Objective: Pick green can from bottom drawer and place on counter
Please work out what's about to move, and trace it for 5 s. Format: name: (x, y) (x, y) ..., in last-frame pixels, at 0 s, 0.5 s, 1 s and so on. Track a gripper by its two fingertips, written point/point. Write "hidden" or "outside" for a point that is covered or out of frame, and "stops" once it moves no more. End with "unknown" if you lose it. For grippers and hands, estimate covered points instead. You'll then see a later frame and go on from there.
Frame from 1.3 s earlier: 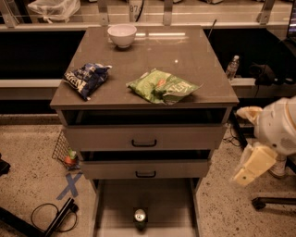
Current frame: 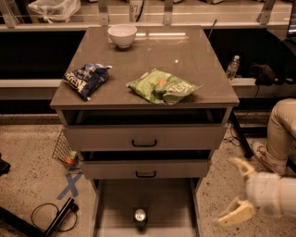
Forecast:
robot gripper: (216, 223)/(231, 160) (191, 235)/(209, 181) (178, 235)/(191, 194) (176, 235)/(189, 196) (166, 235)/(179, 197) (153, 235)/(165, 197) (140, 235)/(150, 194) (142, 235)/(154, 195) (142, 235)/(154, 197) (137, 235)/(148, 198) (128, 231)/(136, 200)

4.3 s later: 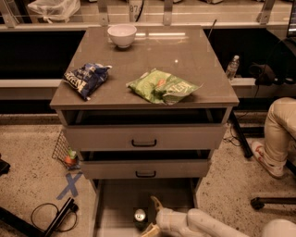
green can: (141, 219) (140, 219) (139, 219) (137, 219) (136, 219) (136, 217) (139, 212) (143, 209) (147, 204) (151, 199) (154, 190)
robot gripper: (140, 235)/(152, 197) (131, 232)/(140, 200) (128, 228)/(135, 203) (128, 224)/(132, 207) (128, 222)/(131, 208) (128, 220)/(132, 206) (130, 215)/(135, 200) (133, 211)/(138, 196) (137, 205)/(142, 189) (140, 200)/(147, 183) (143, 190)/(150, 174)

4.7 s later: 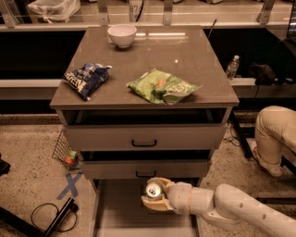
green can: (153, 197) (155, 187) (157, 176) (167, 148) (176, 119) (176, 106) (176, 94) (179, 65) (178, 46) (178, 32) (179, 19)
robot gripper: (142, 198)/(148, 181) (143, 187)/(151, 170) (145, 176)/(153, 159) (154, 144)/(163, 129) (162, 113)/(174, 99) (161, 100)/(173, 86) (160, 87)/(173, 74) (164, 55)/(175, 44) (165, 35)/(175, 27) (166, 20)/(175, 13) (168, 6)/(177, 1)

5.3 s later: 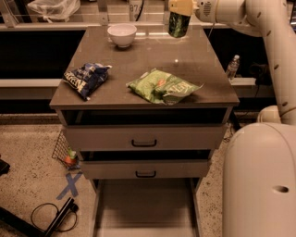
green can: (180, 17) (181, 19) (181, 23) (178, 30) (169, 37) (164, 43) stops
robot gripper: (170, 5)/(179, 0) (170, 7)/(179, 2) (171, 12)/(179, 7) (169, 20)/(177, 15) (160, 29)/(167, 23) (153, 35)/(161, 29) (153, 35)/(160, 29) (152, 35)/(160, 29) (148, 38)/(157, 28) (147, 38)/(155, 27) (160, 30)/(167, 20)

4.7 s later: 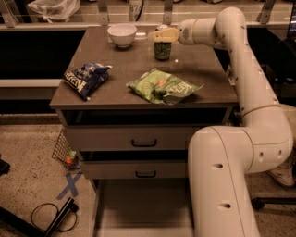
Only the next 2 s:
robot gripper: (148, 37)/(157, 26) (165, 27)/(172, 17) (185, 19)/(190, 9) (198, 13)/(202, 4) outside

